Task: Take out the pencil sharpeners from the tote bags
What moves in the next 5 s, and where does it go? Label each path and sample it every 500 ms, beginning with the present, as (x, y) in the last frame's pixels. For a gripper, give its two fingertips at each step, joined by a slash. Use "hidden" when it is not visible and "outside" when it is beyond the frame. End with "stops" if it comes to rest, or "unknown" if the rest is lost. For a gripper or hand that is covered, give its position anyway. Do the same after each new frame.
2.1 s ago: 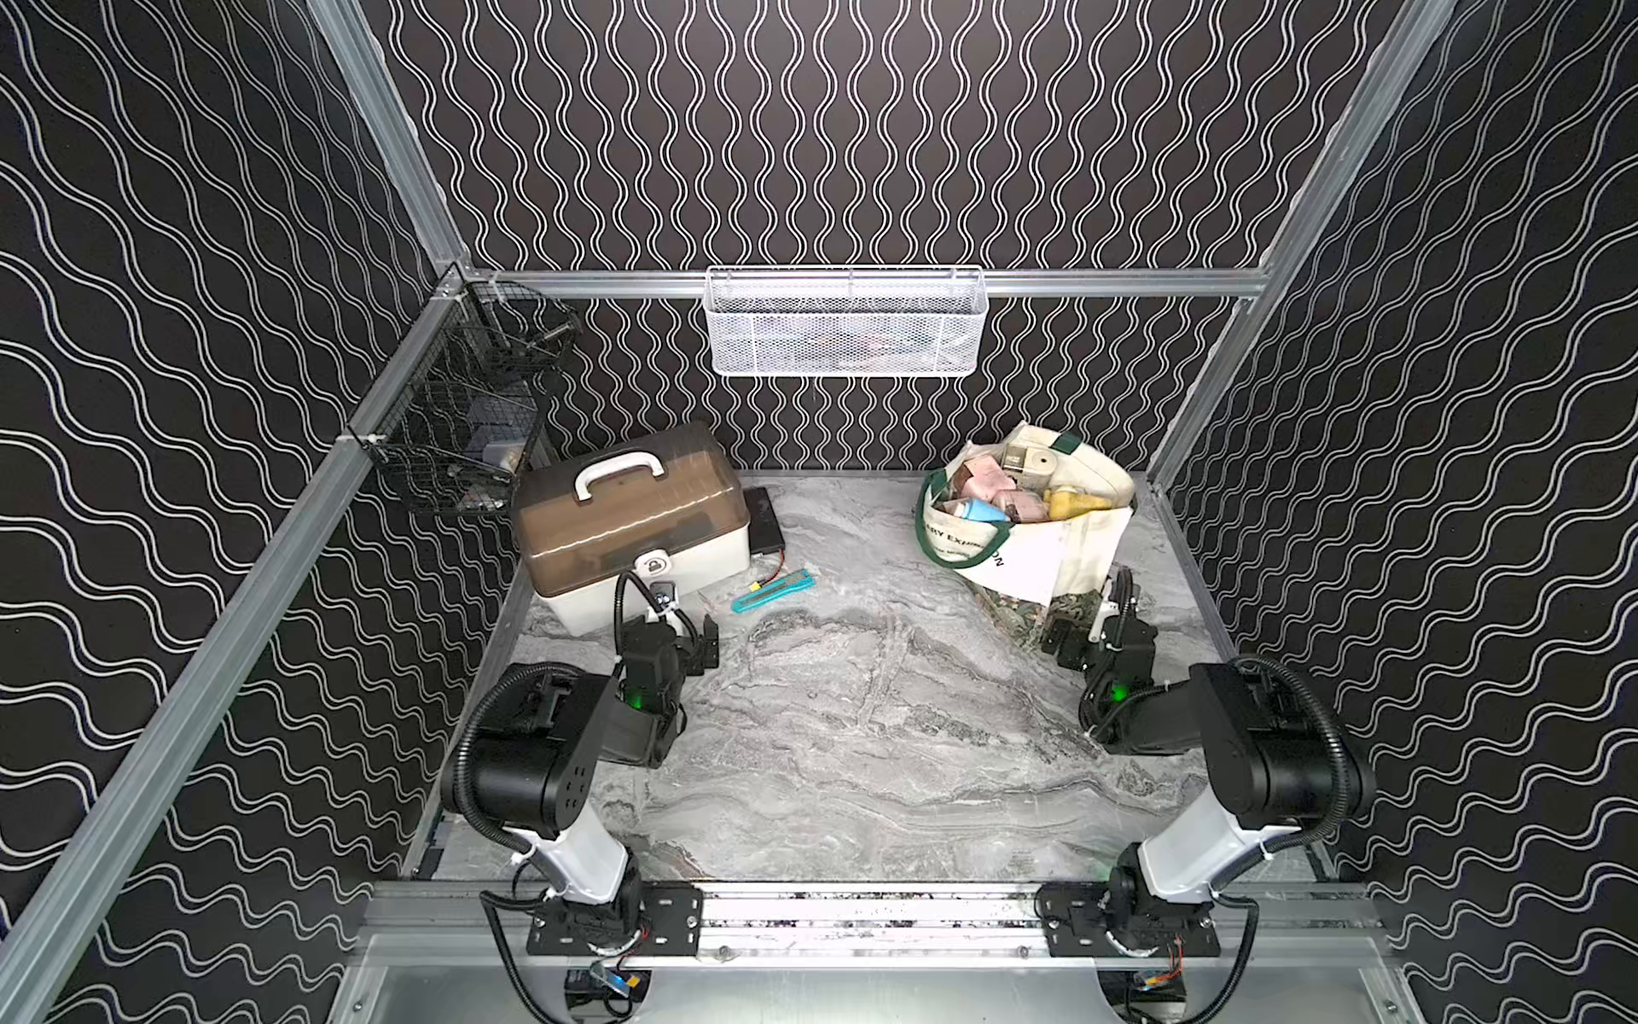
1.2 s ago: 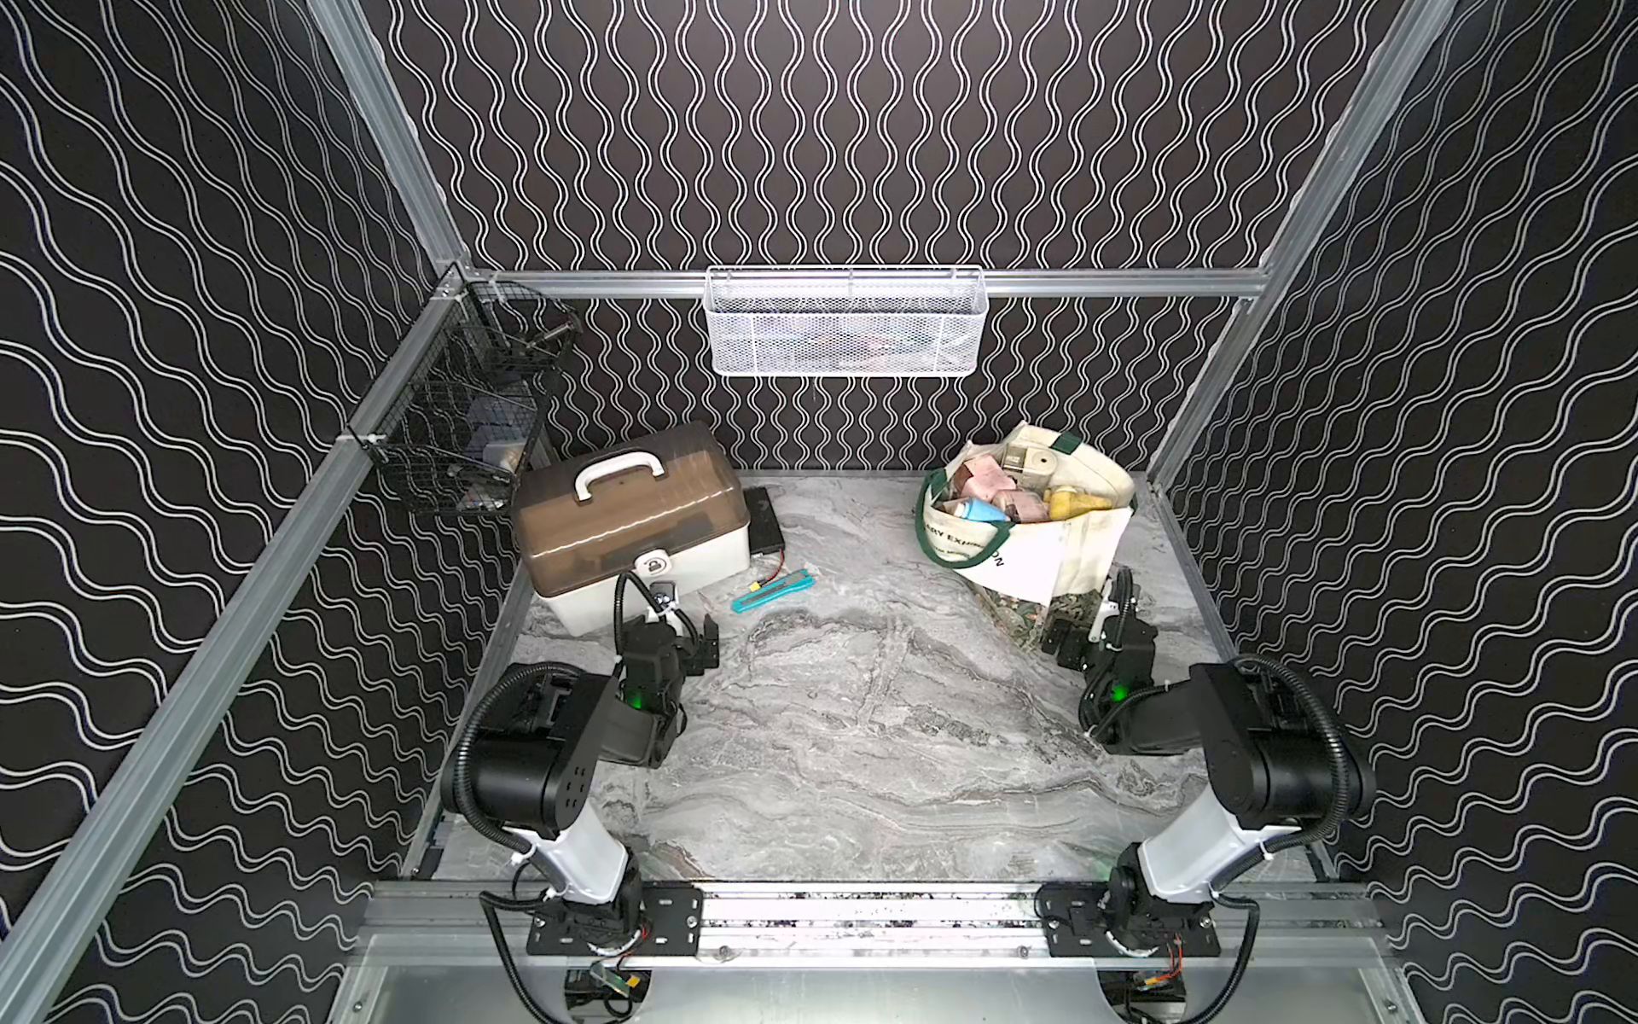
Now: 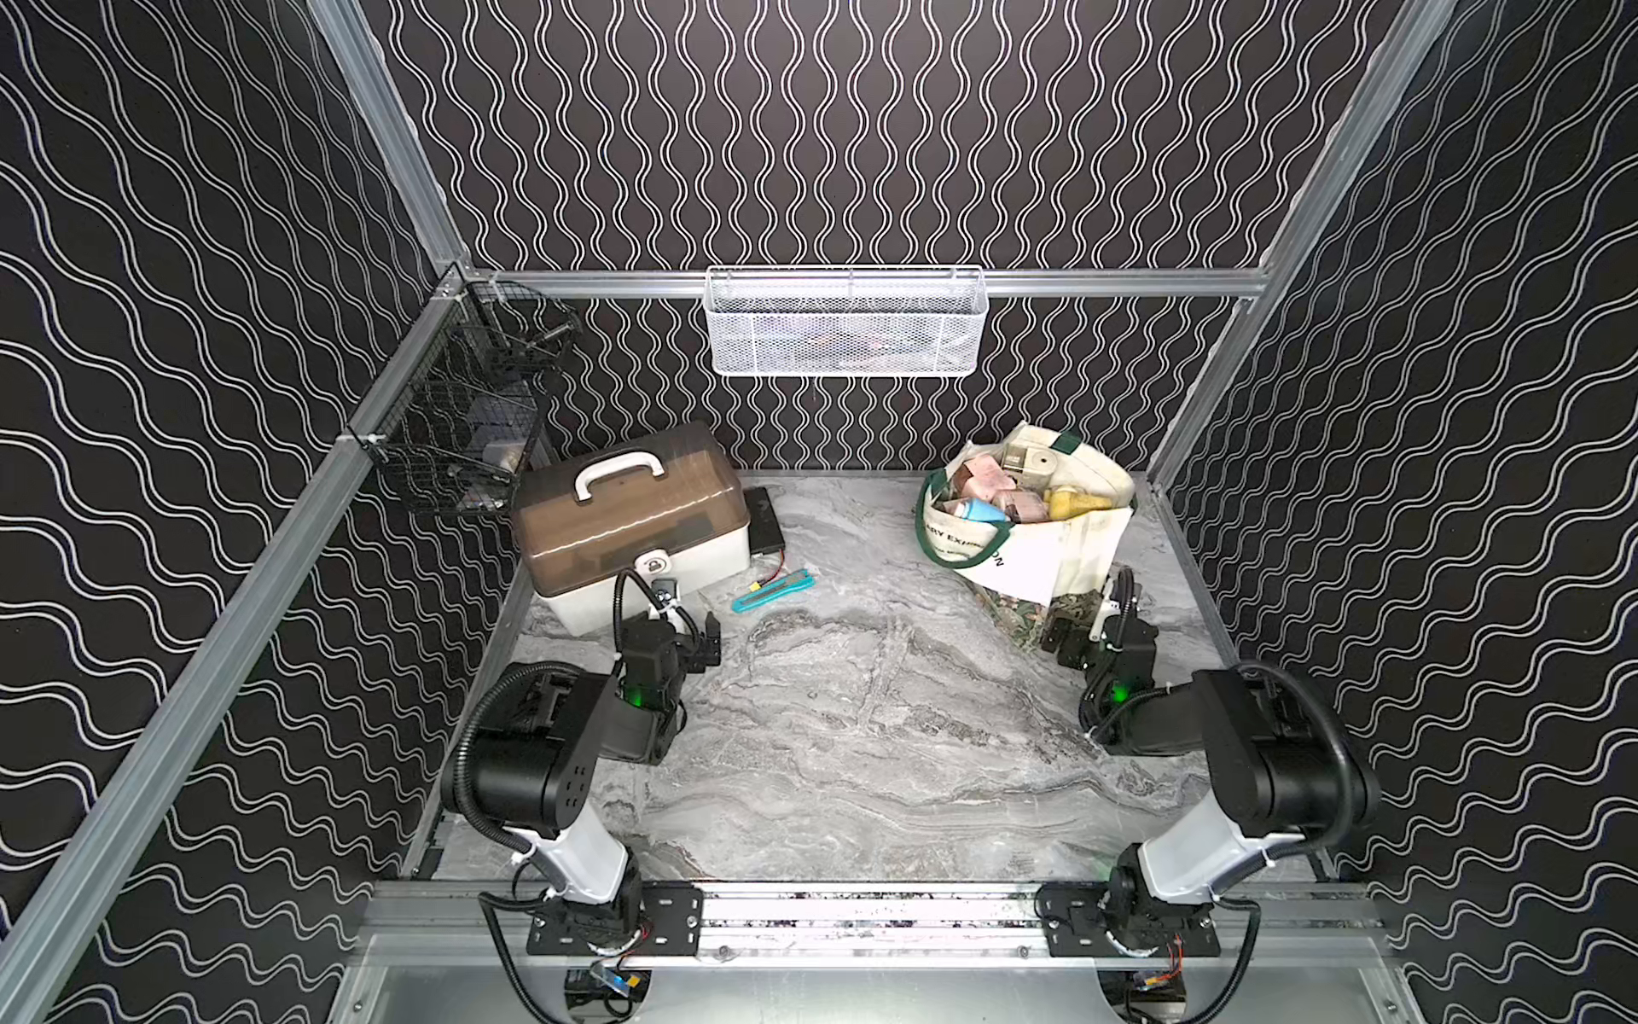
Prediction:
cream tote bag with green straps: (1029, 530) (1029, 530) (1029, 530) (1029, 530) (1029, 530) (1029, 530) (1029, 530) (1029, 530) (1020, 533) (962, 559) (843, 615)
yellow pencil sharpener: (1072, 504) (1072, 504) (1072, 504) (1072, 504) (1072, 504) (1072, 504) (1072, 504) (1072, 504) (1061, 507) (1001, 536) (884, 593)
pink pencil sharpener: (1024, 504) (1024, 504) (1024, 504) (1024, 504) (1024, 504) (1024, 504) (1024, 504) (1024, 506) (1009, 514) (944, 535) (825, 587)
cream pencil sharpener: (1034, 463) (1034, 463) (1034, 463) (1034, 463) (1034, 463) (1034, 463) (1034, 463) (1034, 463) (1027, 466) (979, 492) (870, 544)
teal utility knife: (773, 591) (773, 591) (773, 591) hidden hidden hidden hidden hidden hidden (761, 596) (670, 634)
robot's left gripper: (650, 615)/(710, 617) (669, 594)/(735, 599) (666, 568)/(728, 552) (836, 550)/(890, 535) (885, 544)/(944, 524) (908, 552)/(963, 531) (910, 526)/(967, 503) (923, 531)/(961, 516) (938, 532)/(940, 531) (860, 538)/(862, 538) (746, 580)/(748, 580)
robot's right gripper: (1057, 612)/(1117, 627) (1096, 557)/(1159, 583) (1125, 556)/(1181, 598) (1092, 568)/(1135, 609) (1067, 578)/(1106, 618) (1064, 580)/(1103, 619) (1061, 581)/(1100, 620) (1060, 582)/(1100, 620) (1058, 583)/(1098, 622) (1063, 578)/(1103, 615) (1023, 569)/(1052, 599)

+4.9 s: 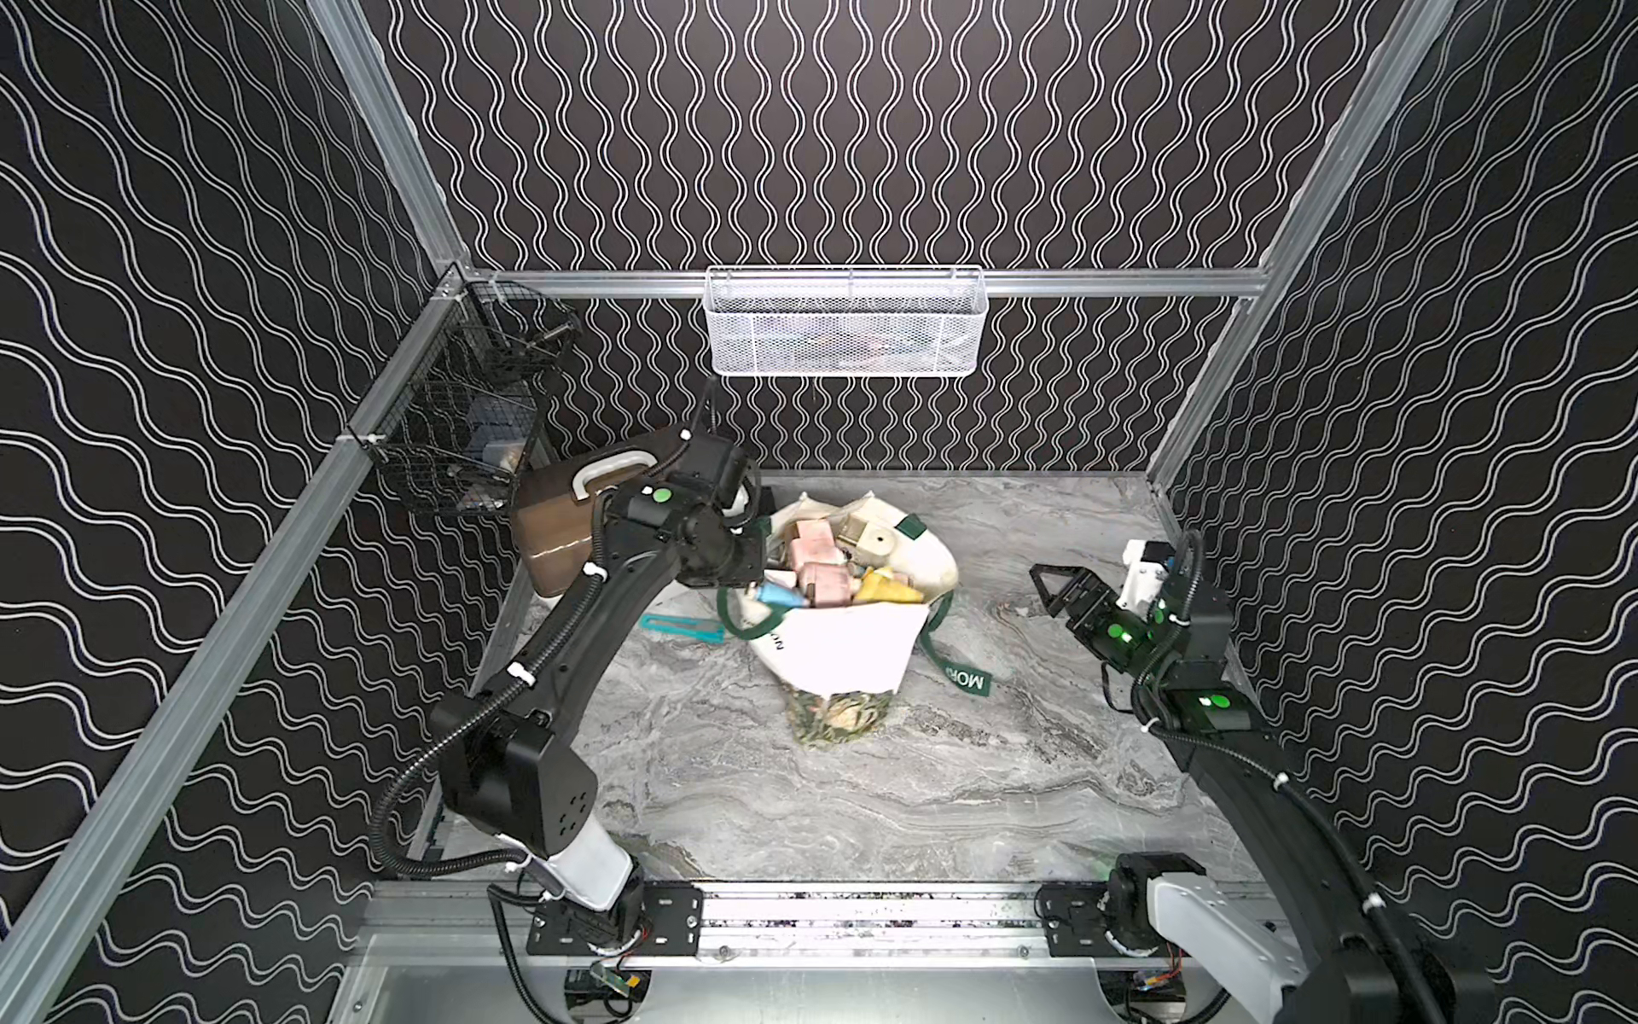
cream tote bag with green straps: (845, 614) (834, 618) (828, 621) (804, 619) (784, 623) (765, 627) stops
yellow pencil sharpener: (886, 591) (875, 600) (867, 601) (837, 634) (803, 651) (770, 668) (788, 689) stops
pink pencil sharpener: (827, 586) (816, 591) (808, 591) (795, 601) (780, 605) (765, 609) (783, 622) (781, 620) (782, 622) (783, 627) (781, 636)
cream pencil sharpener: (870, 543) (866, 548) (863, 550) (859, 577) (844, 593) (829, 609) hidden (834, 612) hidden hidden hidden
teal utility knife: (681, 627) (632, 658) stops
robot's left gripper: (752, 575)/(753, 575) (735, 581)/(737, 581) (720, 580)/(722, 580) (717, 536)/(719, 536) (728, 520)/(729, 519) stops
robot's right gripper: (1033, 570)/(1064, 600) (926, 568)/(957, 591) (907, 580)/(916, 586) (858, 659)/(859, 659) (804, 696)/(812, 695) (843, 674)/(871, 657) (793, 707)/(809, 663) (791, 738)/(803, 678) (798, 720)/(818, 660) (791, 687)/(818, 642) (776, 714)/(802, 677)

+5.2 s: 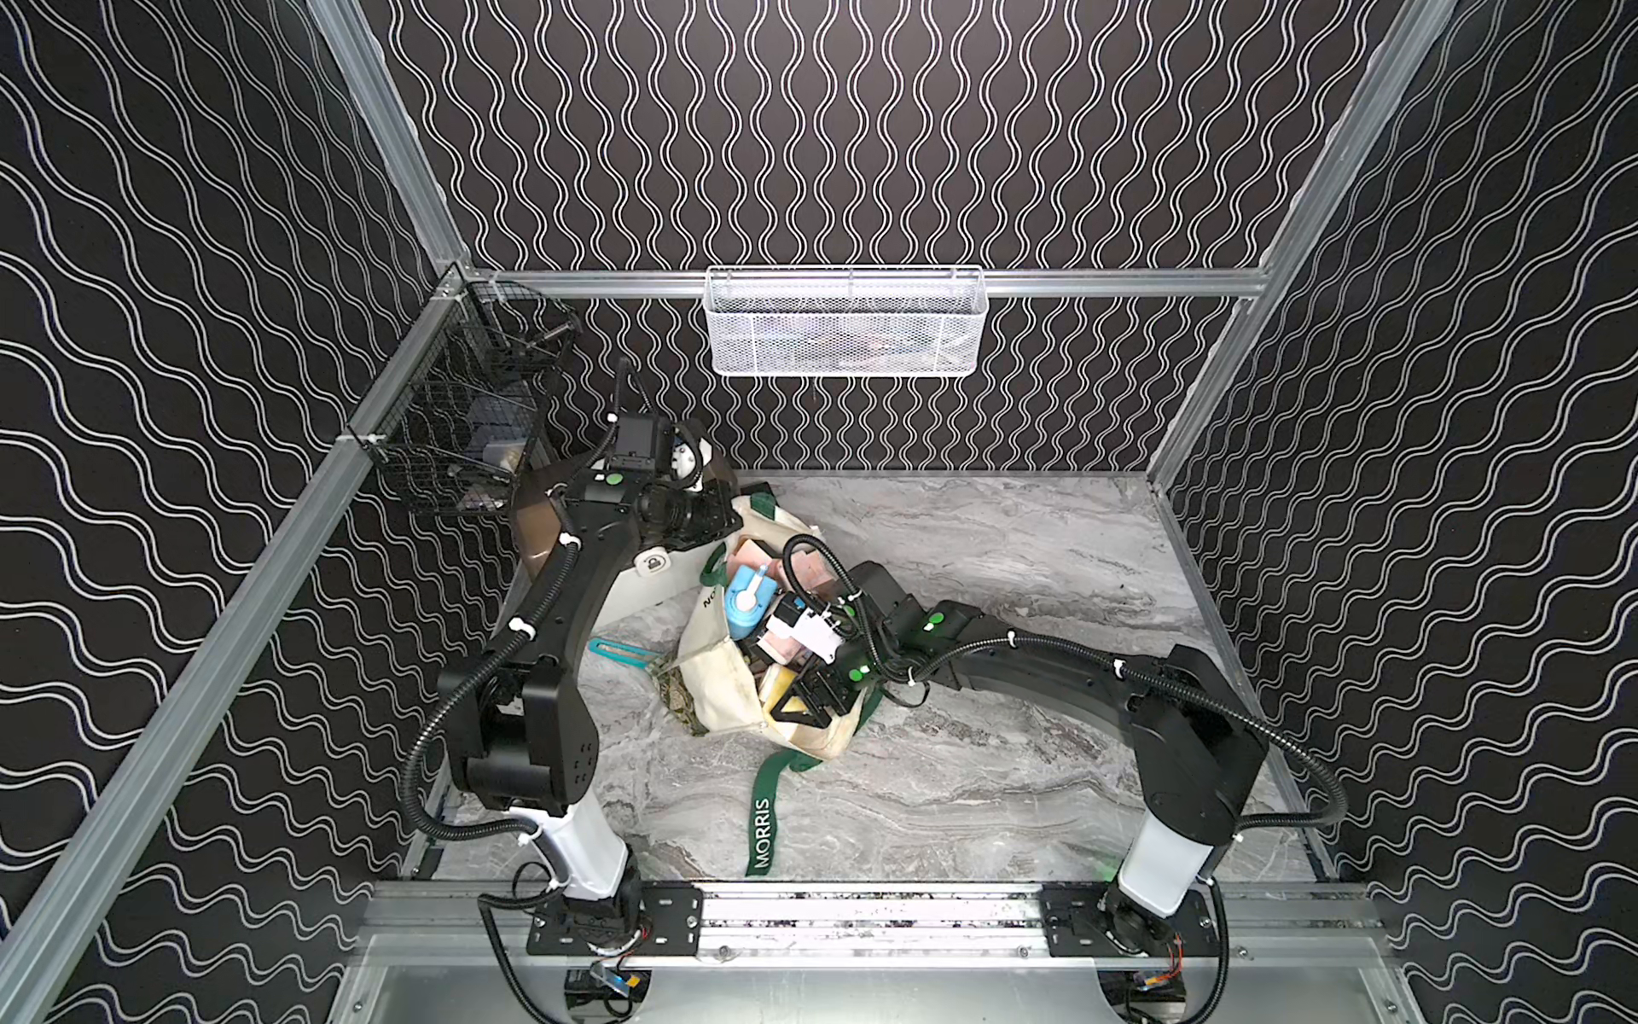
yellow pencil sharpener: (783, 694) (775, 714) (768, 714) (765, 712) (765, 712) (824, 647) (908, 554) (921, 536) (912, 534) stops
robot's right gripper: (773, 718)/(796, 684) (781, 727)/(796, 701) (767, 724)/(784, 701) (760, 721)/(775, 701) (765, 720)/(776, 706) (800, 678)/(815, 659) (935, 541)/(962, 540) (905, 529)/(931, 529) (898, 528)/(923, 527) (881, 539)/(925, 535) (878, 515)/(928, 510)

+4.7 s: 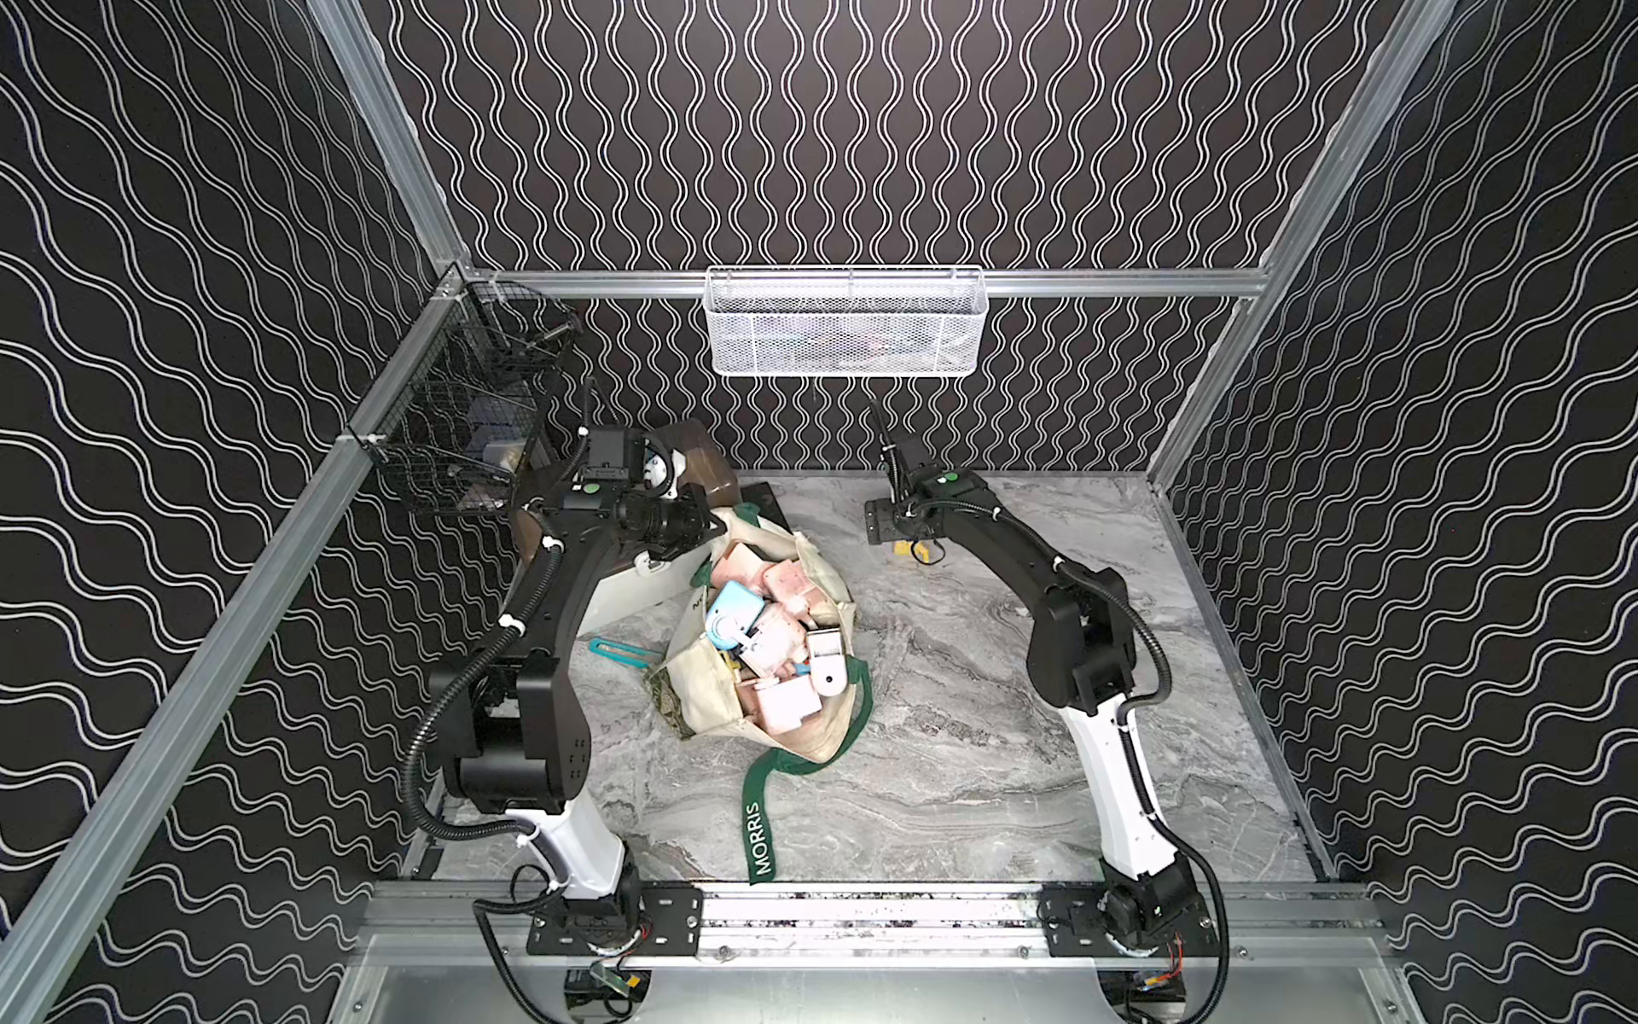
robot's right gripper: (875, 527)/(921, 522) (840, 521)/(887, 511) (743, 629)/(776, 598) (730, 657)/(768, 605) (700, 638)/(741, 583) (744, 583)/(790, 547) (745, 595)/(793, 559) (755, 616)/(794, 588) (755, 652)/(788, 627) (757, 658)/(777, 642) (744, 670)/(766, 652)

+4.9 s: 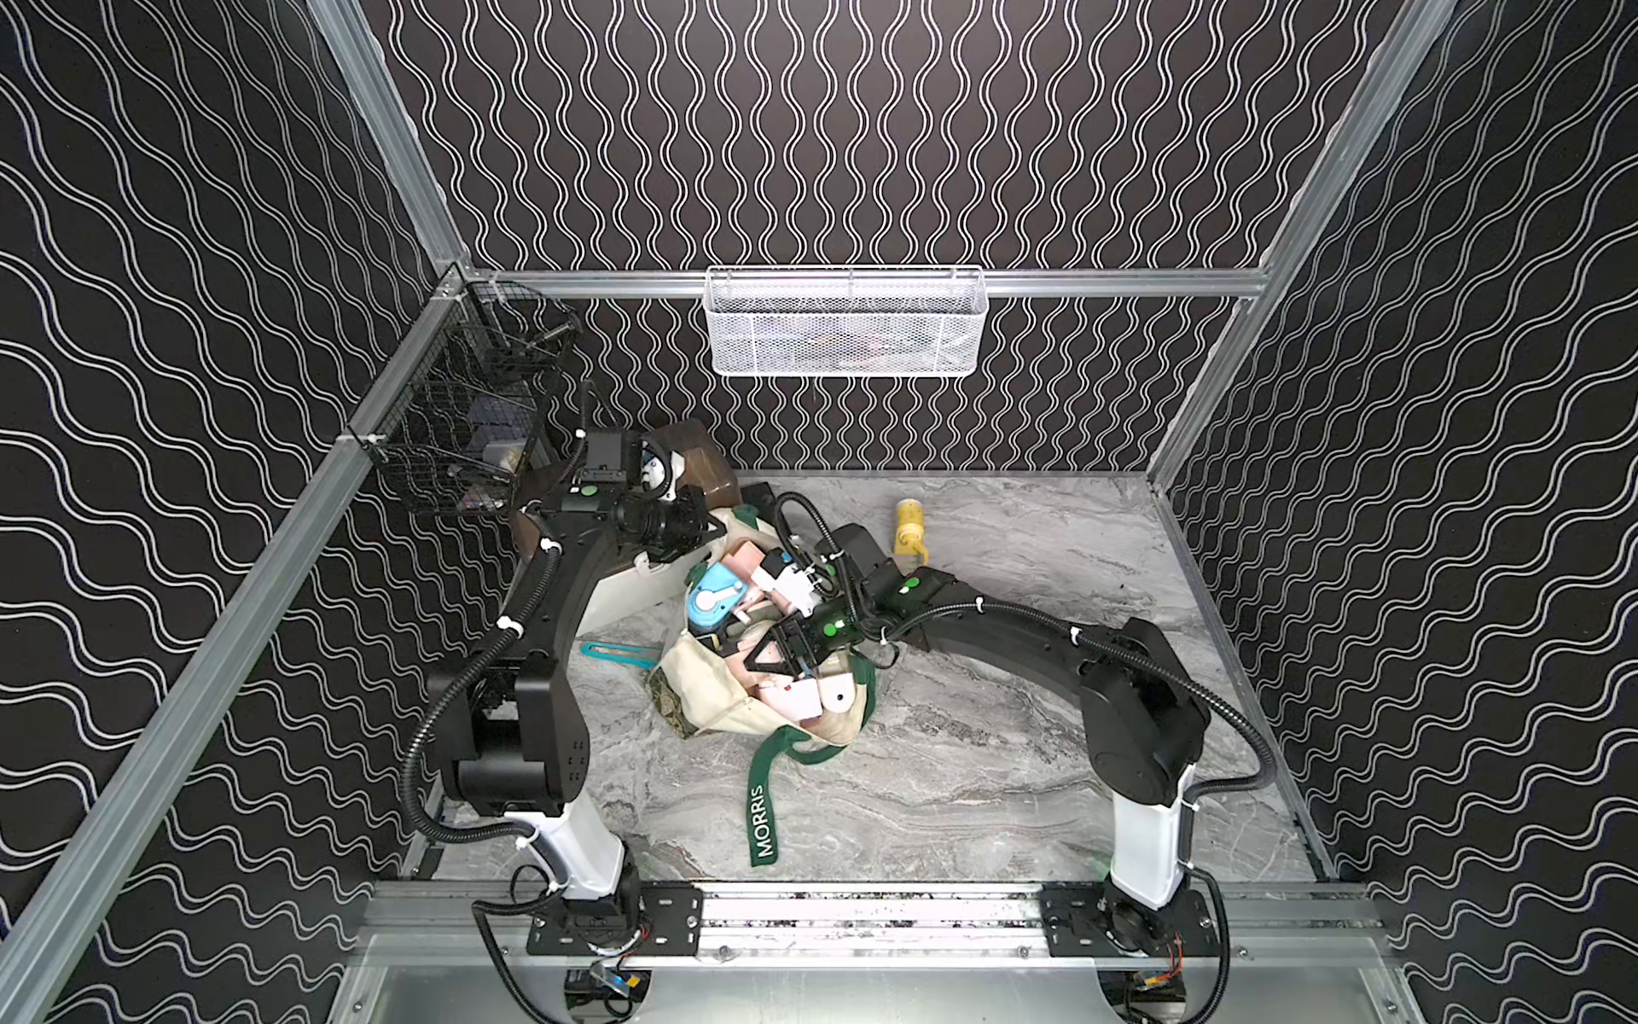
pink pencil sharpener: (763, 650) (772, 632) (839, 582) (931, 542) (968, 546) (958, 547) (956, 561) stops
robot's right gripper: (746, 667)/(767, 650) (749, 661)/(769, 643) (813, 577)/(844, 563) (932, 526)/(967, 528) (959, 531)/(990, 537) (940, 537)/(971, 542) (928, 539)/(971, 544) (925, 528)/(971, 533) (832, 550)/(880, 540) (795, 678)/(833, 657) (816, 683)/(854, 664)

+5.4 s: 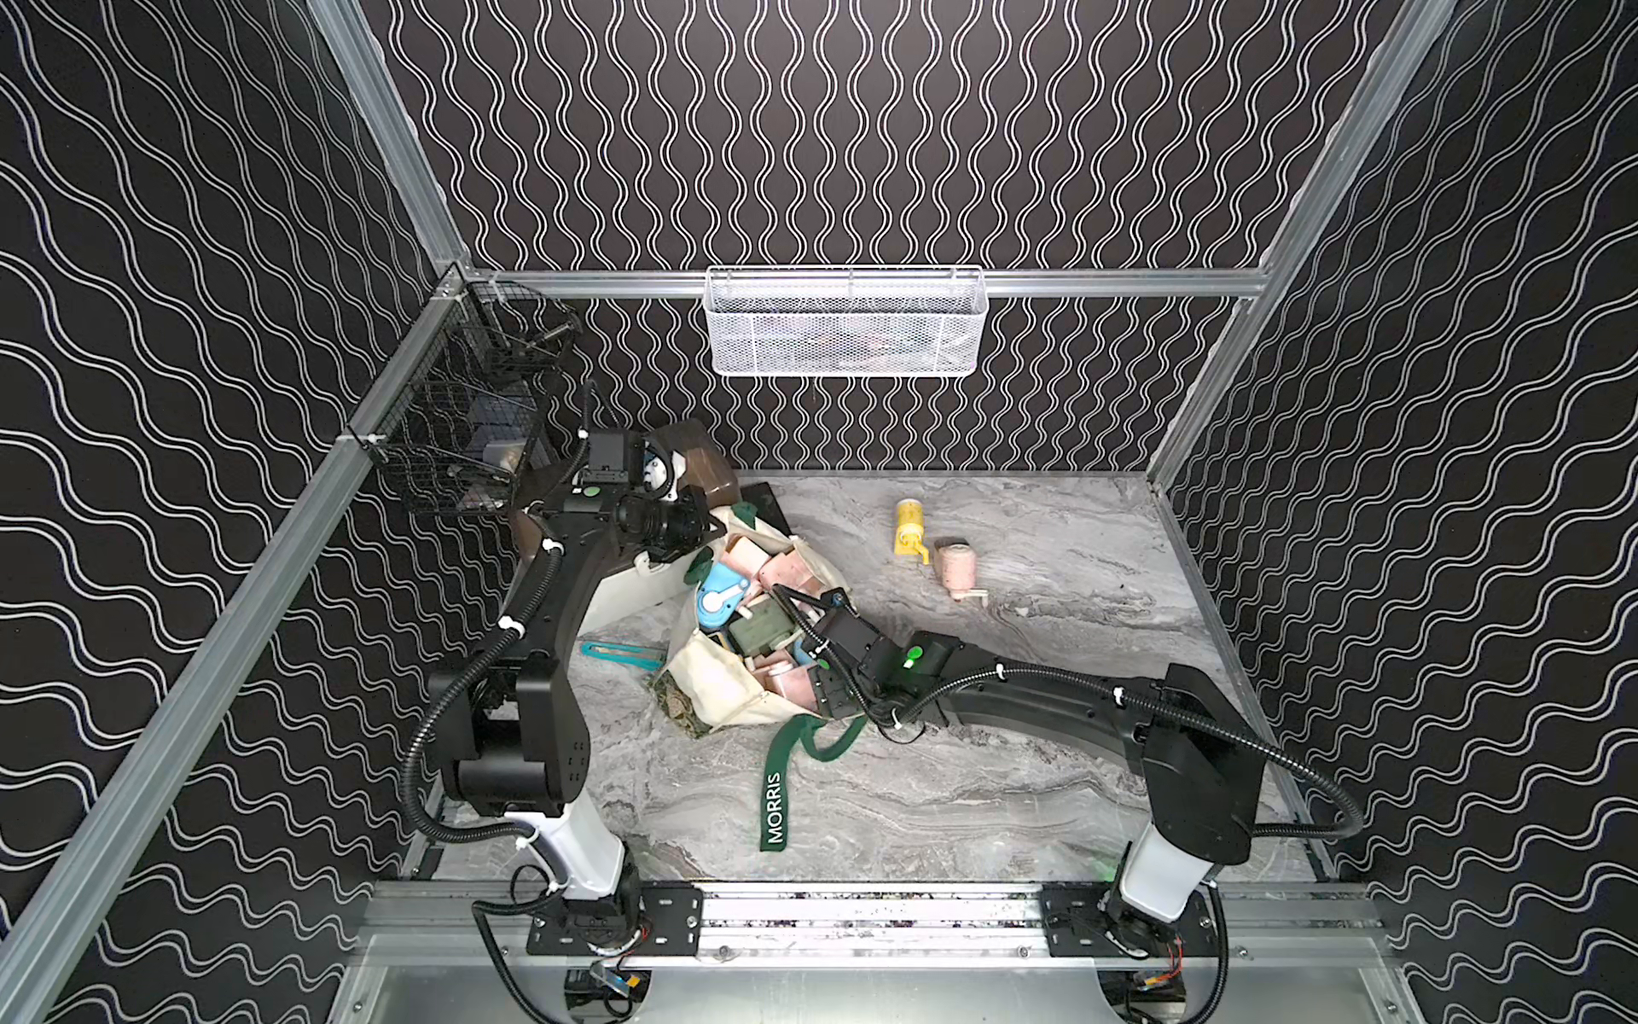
cream pencil sharpener: hidden hidden (830, 648) (848, 601) (959, 527) (1022, 507) (1015, 524) (1007, 542) (1006, 545) hidden (1006, 545)
robot's right gripper: (822, 683)/(868, 664) (817, 684)/(851, 670) (819, 673)/(847, 659) (820, 651)/(848, 635) (942, 527)/(973, 528) (1003, 523)/(1030, 532) (980, 542)/(1005, 549) (971, 541)/(1010, 550) (947, 502)/(990, 512) (847, 568)/(883, 558) (777, 663)/(802, 643)

